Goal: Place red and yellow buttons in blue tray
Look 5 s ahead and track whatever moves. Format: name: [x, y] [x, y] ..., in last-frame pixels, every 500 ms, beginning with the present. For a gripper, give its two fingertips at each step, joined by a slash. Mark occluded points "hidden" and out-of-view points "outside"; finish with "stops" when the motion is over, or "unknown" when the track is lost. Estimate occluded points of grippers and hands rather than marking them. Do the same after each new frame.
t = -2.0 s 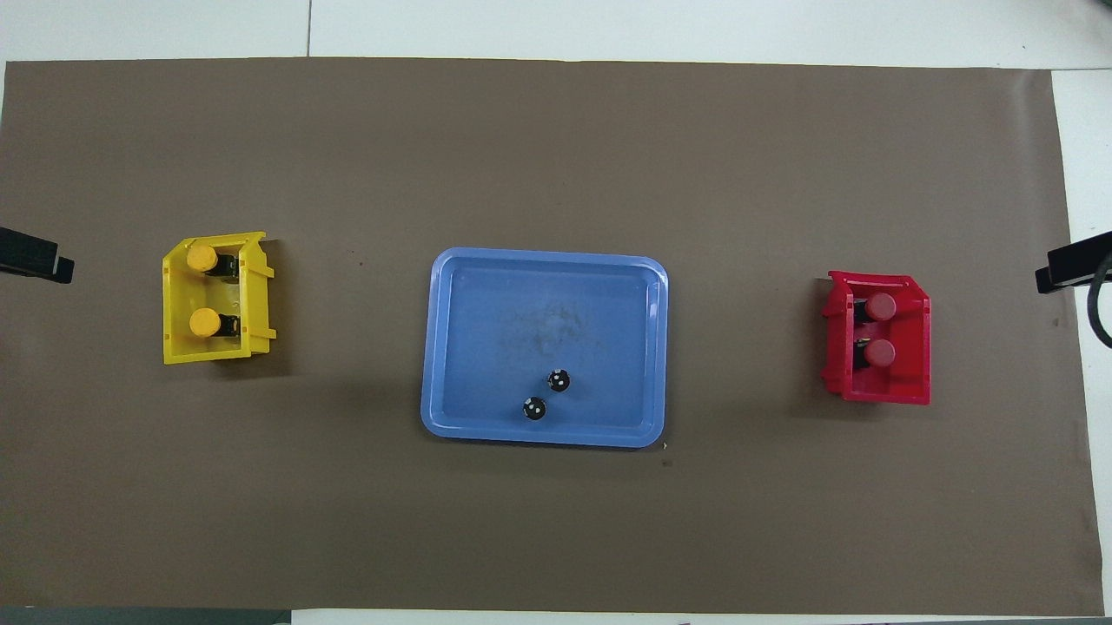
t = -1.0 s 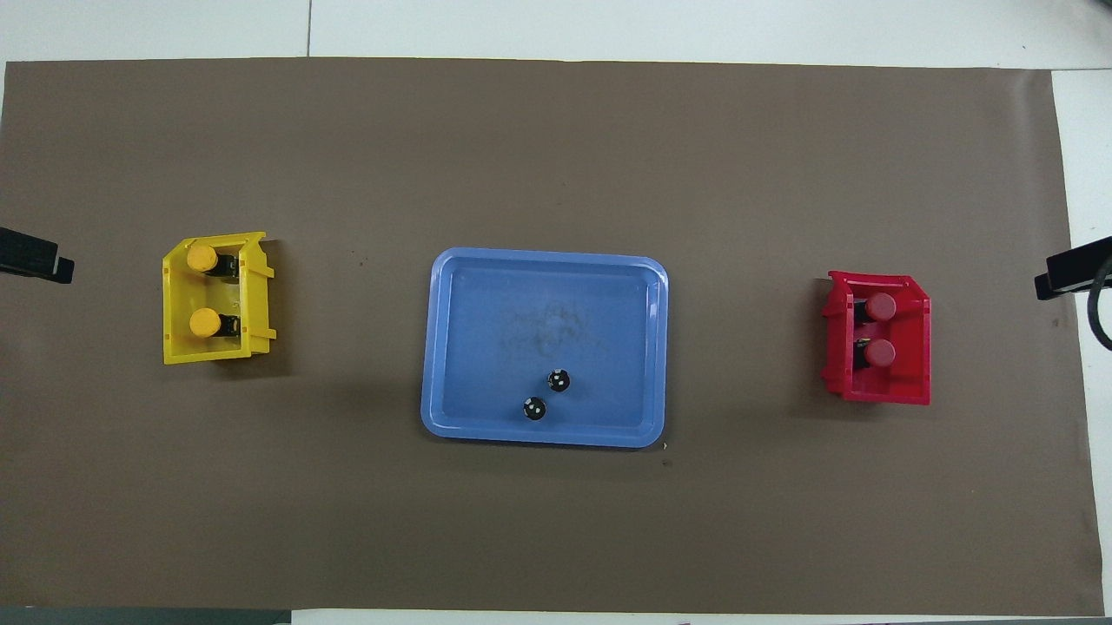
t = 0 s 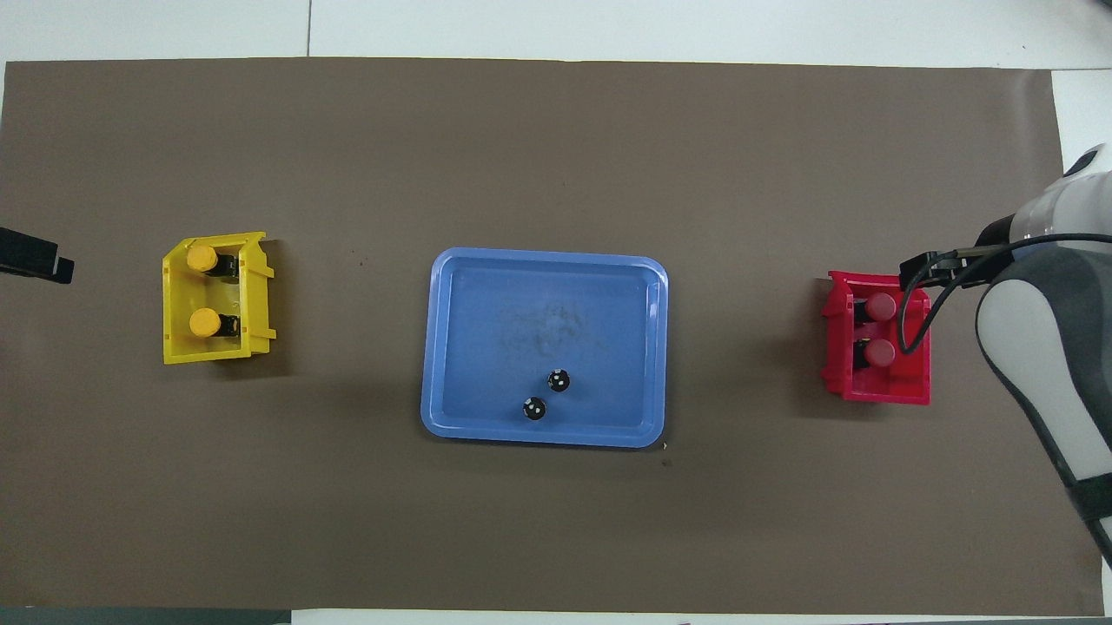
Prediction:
red push button: [876, 309] [876, 309] [876, 309] [876, 309] [876, 309] [876, 309] [876, 309] [892, 285] [671, 266] hidden hidden
robot's right gripper: [962, 280]/[904, 283] [930, 297]/[882, 299] [920, 295]/[875, 296] [914, 297]/[870, 298] [910, 299]/[866, 301] [900, 300]/[857, 303] [890, 304]/[860, 306] [912, 279]/[882, 282] [696, 258]/[665, 253] [593, 292]/[565, 285] [581, 296]/[554, 289]

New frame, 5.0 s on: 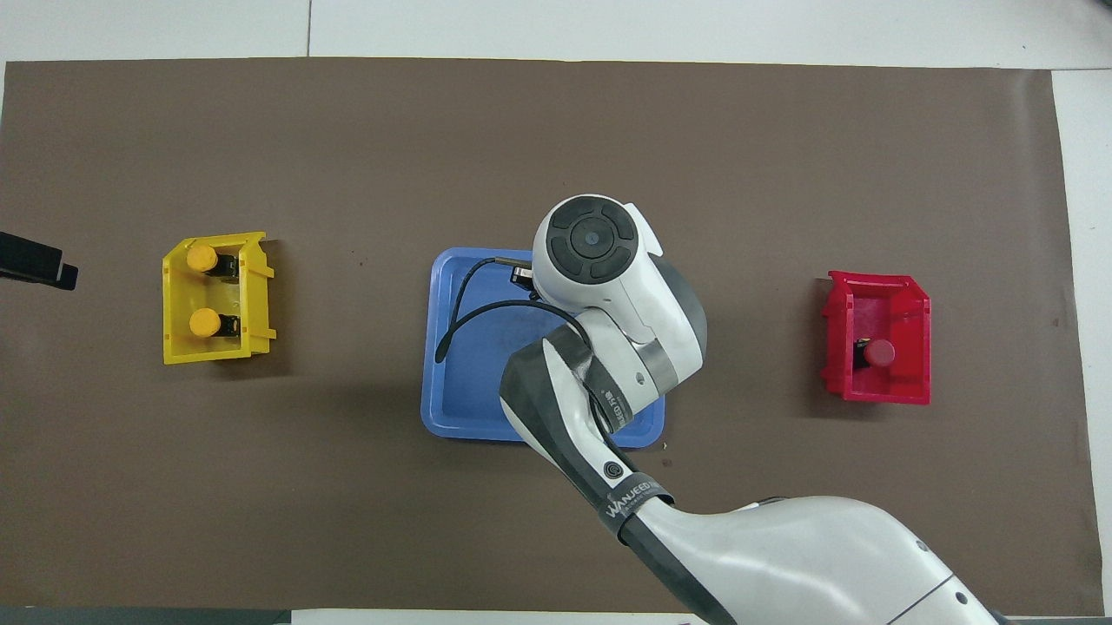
red push button: [876, 352] [876, 352] [876, 352] [876, 352] [876, 352] [876, 352] [876, 352] [876, 352] [862, 338] [825, 302] hidden
yellow push button: [210, 260] [210, 260] [210, 260] [200, 251] [174, 229] [277, 228] [449, 262] [496, 288] stops
robot's left gripper: [62, 276]/outside [143, 263]/[64, 260] [214, 247]/[161, 245] [224, 254]/[181, 253] [189, 227]/[159, 227] [310, 208]/[277, 204] [477, 252]/[448, 250] [504, 283]/[477, 281] [527, 277]/[469, 280] [401, 259]/[327, 266] [203, 253]/[121, 250]
robot's right gripper: [580, 296]/[553, 290] [594, 298]/[544, 286] [793, 258]/[732, 253] [916, 335]/[864, 340] [906, 340]/[859, 345] [909, 341]/[863, 346] [906, 343]/[861, 349] [892, 351]/[861, 355] [904, 343]/[879, 347] [875, 290]/[846, 293] [675, 303]/[647, 301]

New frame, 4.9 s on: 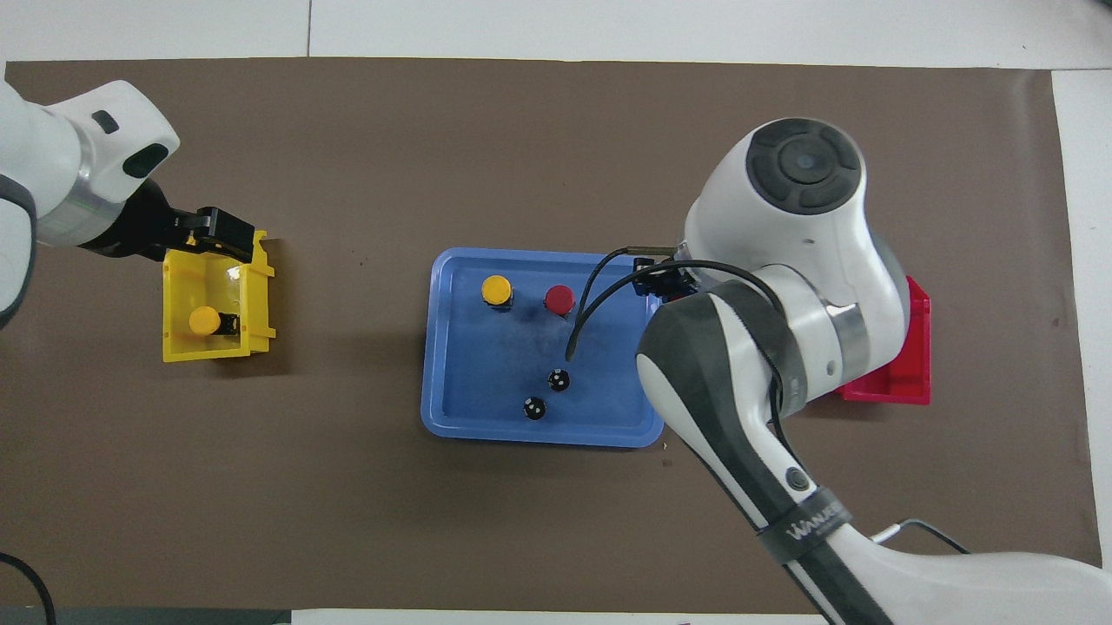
yellow push button: [212, 323] [212, 323] [212, 323] [212, 323] [212, 322] [206, 277] [379, 287] [456, 300] stops
robot's left gripper: [238, 251]/[156, 250] [157, 255]/[85, 256] [210, 297]/[160, 297] [222, 314]/[173, 314] [223, 318]/[191, 319] [180, 266]/[146, 264] [409, 276]/[378, 276] [471, 293]/[442, 293] [465, 296]/[437, 297] [463, 298]/[435, 298] [448, 286]/[405, 287]
robot's right gripper: [694, 297]/[665, 295] [663, 302]/[637, 300] [643, 311]/[618, 310] [661, 306]/[608, 303] [824, 254]/[746, 238] [1089, 271]/[996, 258] outside/[1035, 266] outside/[1030, 268] stops

